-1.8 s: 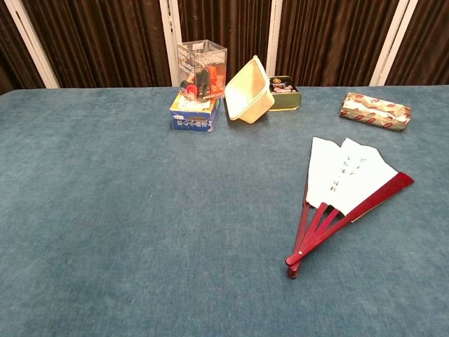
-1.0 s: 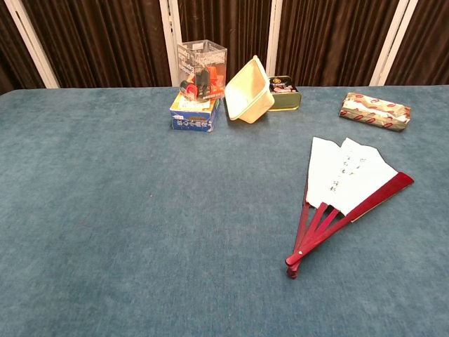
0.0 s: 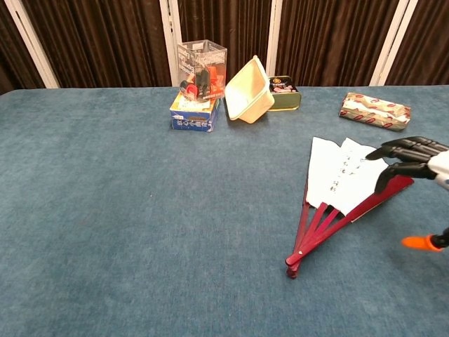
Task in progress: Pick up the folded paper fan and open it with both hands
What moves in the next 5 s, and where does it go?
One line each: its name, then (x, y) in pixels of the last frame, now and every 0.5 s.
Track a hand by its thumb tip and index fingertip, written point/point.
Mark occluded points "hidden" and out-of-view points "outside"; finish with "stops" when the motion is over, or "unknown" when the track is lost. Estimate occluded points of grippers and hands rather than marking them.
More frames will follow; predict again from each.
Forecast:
paper fan with red ribs: (344, 188) (344, 188) (344, 188) (344, 189) (346, 192) (331, 166) (317, 107) (272, 70) (260, 53) (235, 52) (221, 54)
left robot hand: outside outside outside outside outside outside outside outside (86, 105)/(105, 46) (125, 107)/(141, 63) (161, 116)/(172, 81)
right robot hand: (403, 242)/(377, 192) (376, 242)/(359, 202) (351, 239)/(340, 209) (336, 233)/(331, 214) (330, 231)/(330, 220) (314, 180)/(316, 170) (303, 65)/(309, 53) (263, 4)/(269, 0) (253, 0)/(258, 0) outside outside

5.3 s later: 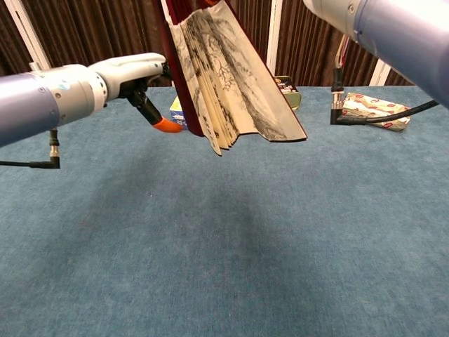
paper fan with red ribs: (221, 58) (213, 52) (220, 48) (261, 49) (267, 62) (281, 73) (297, 87) (312, 117) (341, 158) (338, 183) (338, 197)
left robot hand: (181, 128)/(187, 93) (192, 130)/(187, 109) (149, 101)/(149, 74) (93, 72)/(93, 49) (82, 63)/(82, 43) (99, 68)/(98, 50) (114, 79)/(114, 63) (105, 110)/(107, 93) (83, 139)/(99, 106) (60, 148)/(88, 97) (37, 144)/(69, 84)
right robot hand: (205, 0)/(210, 0) outside (265, 0)/(271, 0) (321, 0)/(328, 0) (356, 14)/(360, 1) (374, 39)/(378, 23) (391, 65)/(394, 51) (406, 106)/(410, 91) (426, 153)/(433, 135) (443, 200)/(446, 179) (448, 221)/(448, 192)

